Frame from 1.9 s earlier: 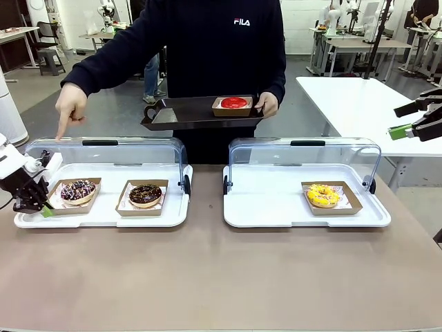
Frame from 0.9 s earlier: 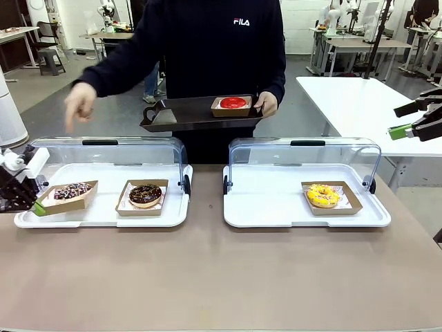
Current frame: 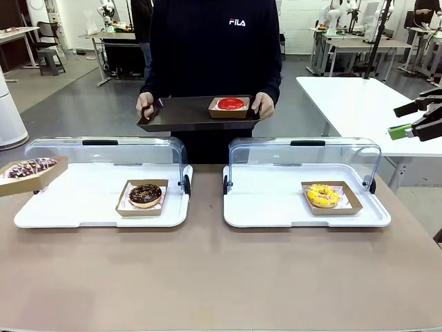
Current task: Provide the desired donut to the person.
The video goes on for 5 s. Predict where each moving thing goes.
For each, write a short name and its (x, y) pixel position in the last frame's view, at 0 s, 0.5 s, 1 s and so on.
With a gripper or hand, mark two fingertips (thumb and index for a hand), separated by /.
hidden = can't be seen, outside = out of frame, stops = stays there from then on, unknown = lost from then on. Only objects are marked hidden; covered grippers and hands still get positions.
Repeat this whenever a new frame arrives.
boxed chocolate donut with colorful sprinkles: (29, 176) (15, 149) (14, 144) (14, 145) (14, 145) (14, 145) (14, 145) (14, 145) (14, 145) (15, 144) (45, 135)
boxed red glazed donut: (229, 107) (230, 107) (231, 105) (231, 105) (230, 103) (233, 104) (237, 118) (237, 120) stops
dark serving tray: (200, 113) (200, 112) (200, 111) (201, 110) (200, 109) (200, 111) (200, 124) (200, 126) stops
hand on the left: (146, 106)/(144, 116) (147, 105)/(144, 116) (148, 104)/(145, 115) (148, 103)/(145, 114) (148, 102)/(145, 114) (140, 103)/(135, 115) (135, 116)/(133, 128) (135, 117)/(133, 129) (130, 116)/(131, 131) (128, 117)/(131, 132) (126, 118)/(131, 132)
hand on the right: (253, 109)/(260, 118) (253, 106)/(260, 117) (256, 102)/(261, 116) (255, 98)/(262, 115) (252, 96)/(261, 113) (261, 102)/(267, 114) (269, 120)/(275, 133) stops

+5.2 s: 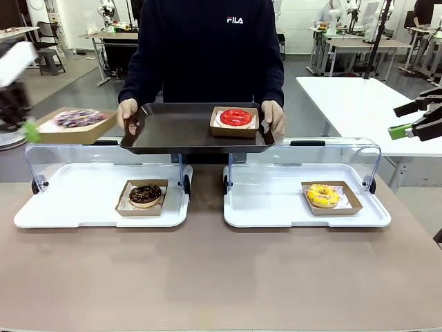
boxed chocolate donut with colorful sprinkles: (75, 126) (137, 113) (166, 113) (172, 119) (173, 120) (172, 120) (171, 120) (171, 119) (171, 117) (173, 114) (182, 103)
boxed red glazed donut: (235, 122) (235, 122) (235, 122) (235, 122) (235, 122) (235, 122) (235, 122) (235, 121) (234, 118) (233, 115) (236, 104)
dark serving tray: (198, 129) (198, 129) (198, 129) (198, 129) (198, 129) (198, 129) (198, 129) (198, 128) (198, 125) (200, 121) (208, 109)
hand on the left: (126, 118)/(131, 132) (126, 118)/(131, 132) (126, 118)/(131, 132) (126, 118)/(131, 132) (126, 118)/(131, 132) (126, 118)/(131, 132) (127, 118)/(131, 132) (128, 116)/(131, 130) (130, 114)/(132, 128) (135, 109)/(137, 122) (151, 100)/(149, 111)
hand on the right: (268, 122)/(274, 133) (268, 122)/(274, 133) (268, 122)/(274, 133) (268, 122)/(274, 133) (268, 122)/(274, 133) (268, 122)/(274, 133) (268, 122)/(274, 133) (266, 120)/(273, 133) (264, 117)/(272, 131) (264, 113)/(270, 127) (262, 102)/(267, 113)
robot's left gripper: (31, 142)/(31, 142) (112, 122)/(112, 122) (145, 124)/(145, 124) (152, 132)/(154, 127) (151, 133)/(157, 115) (147, 132)/(154, 113) (140, 133)/(149, 113) stops

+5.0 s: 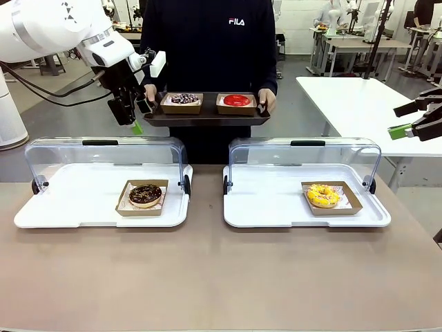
boxed chocolate donut with colorful sprinkles: (182, 103) (224, 103) (280, 101) (317, 103) hidden hidden (373, 130) stops
boxed red glazed donut: (236, 104) (267, 97) (301, 92) (318, 92) hidden hidden hidden (358, 116) stops
dark serving tray: (208, 109) (246, 107) (294, 103) (332, 109) (355, 119) (370, 126) stops
hand on the left: (151, 100)/(149, 111) (200, 106)/(201, 118) (273, 108)/(276, 119) (338, 117)/(337, 125) (372, 127)/(368, 137) (393, 134)/(387, 145) (394, 136)/(387, 147) outside (258, 160)/(251, 165) (244, 159)/(236, 165) (256, 161)/(248, 167)
hand on the right: (262, 102)/(267, 113) (287, 93)/(292, 99) (311, 85)/(316, 89) (321, 84)/(326, 87) outside outside outside outside outside outside outside
robot's left gripper: (140, 134)/(149, 114) (132, 126)/(138, 107) (68, 107)/(69, 90) (30, 120)/(29, 98) (9, 127)/(9, 104) (7, 125)/(6, 102) (8, 121)/(6, 97) stops

